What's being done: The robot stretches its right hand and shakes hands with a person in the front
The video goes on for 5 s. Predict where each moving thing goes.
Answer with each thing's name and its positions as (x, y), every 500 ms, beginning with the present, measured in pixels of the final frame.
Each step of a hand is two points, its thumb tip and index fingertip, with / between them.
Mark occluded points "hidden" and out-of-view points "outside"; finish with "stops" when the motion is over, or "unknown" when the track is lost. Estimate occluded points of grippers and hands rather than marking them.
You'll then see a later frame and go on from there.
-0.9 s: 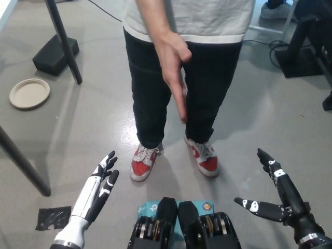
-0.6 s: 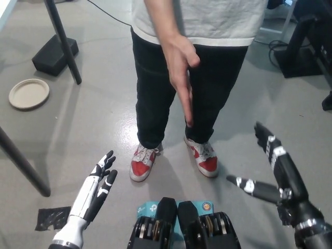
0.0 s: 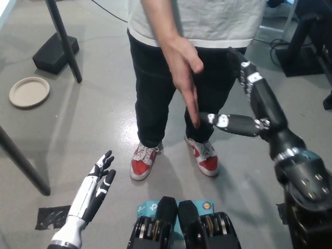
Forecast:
right robot hand: (199, 116)/(229, 48) (171, 96)/(195, 40) (153, 87)/(193, 58) (163, 62)/(185, 45) (162, 52)/(174, 8) (168, 71)/(173, 31) (170, 70)/(176, 38) (155, 54)/(167, 7) (163, 61)/(176, 1) (168, 82)/(180, 49) (163, 96)/(179, 50)
human hand: (200, 70)/(197, 127) (213, 70)/(214, 122) (222, 69)/(203, 104) (221, 63)/(203, 96) (239, 64)/(220, 88) (231, 73)/(224, 92) (221, 63)/(215, 89) (229, 59)/(217, 81) (252, 72)/(231, 87) (226, 76)/(216, 105) (218, 74)/(208, 104)

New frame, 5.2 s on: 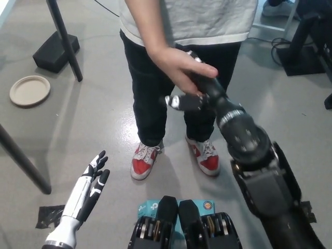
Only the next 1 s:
right robot hand: (160, 100)/(177, 45) (230, 134)/(261, 78) (246, 182)/(275, 137)
human hand: (216, 73)/(206, 101) (138, 72)/(148, 121) (83, 56)/(85, 68)

